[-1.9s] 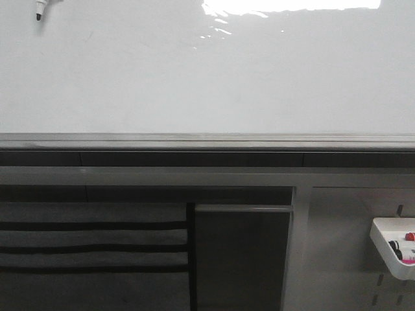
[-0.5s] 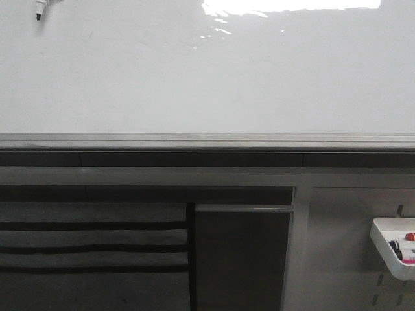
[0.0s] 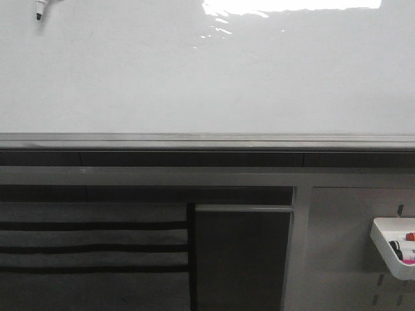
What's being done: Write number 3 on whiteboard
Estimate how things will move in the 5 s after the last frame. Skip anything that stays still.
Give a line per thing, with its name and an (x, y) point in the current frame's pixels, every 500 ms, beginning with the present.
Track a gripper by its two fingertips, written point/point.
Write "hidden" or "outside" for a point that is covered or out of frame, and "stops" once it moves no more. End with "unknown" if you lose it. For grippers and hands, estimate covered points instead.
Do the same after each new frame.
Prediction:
left gripper: outside outside outside outside outside outside (6, 1)/(60, 3) outside outside (45, 12)/(43, 3) outside

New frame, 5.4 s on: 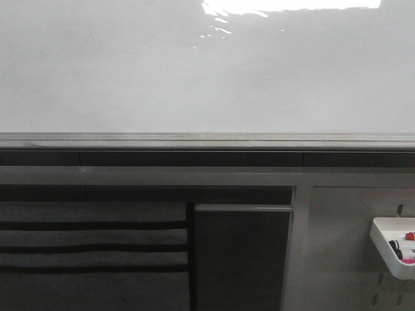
black-tipped marker with taped red magnet: hidden hidden (101, 9) (102, 9) (104, 9) (107, 9) (191, 4) (274, 2) (298, 8) (252, 27) (275, 51)
left gripper: outside outside (88, 30)/(79, 12) (85, 32)/(79, 11) (80, 35)/(79, 9) (76, 38)/(79, 8) outside outside outside outside outside
right gripper: outside outside outside outside outside outside outside outside outside (260, 17)/(277, 21) (283, 39)/(301, 42)

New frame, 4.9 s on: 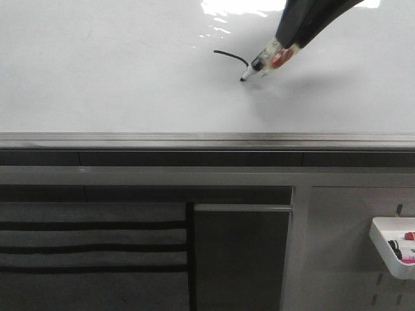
black-tipped marker with taped red magnet: (275, 53) (276, 40) (277, 28) (279, 18) (276, 15) (238, 4) (236, 5) (235, 7) (163, 27) (40, 60) (34, 47)
left gripper: outside outside outside outside (52, 18)/(41, 0) (201, 37)/(189, 0) (222, 36)/(208, 0) (222, 26)/(212, 0) (153, 49)/(147, 17) (38, 84)/(36, 44) (36, 71)/(38, 31)
right gripper: (281, 42)/(299, 45) (290, 27)/(307, 31) (298, 12)/(316, 17) (308, 0)/(326, 8) (321, 0)/(339, 13) outside outside outside outside outside outside

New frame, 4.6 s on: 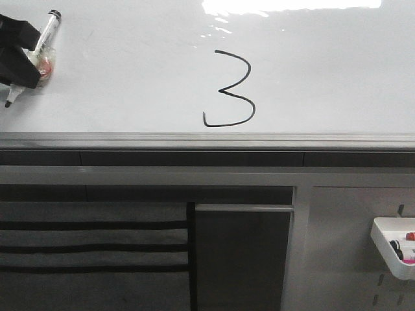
black-tipped marker with taped red magnet: (36, 57) (34, 45) (28, 43) stops
left gripper: (36, 82)/(36, 40) (36, 69)/(39, 29) (34, 63)/(37, 28) outside outside outside outside outside outside outside outside

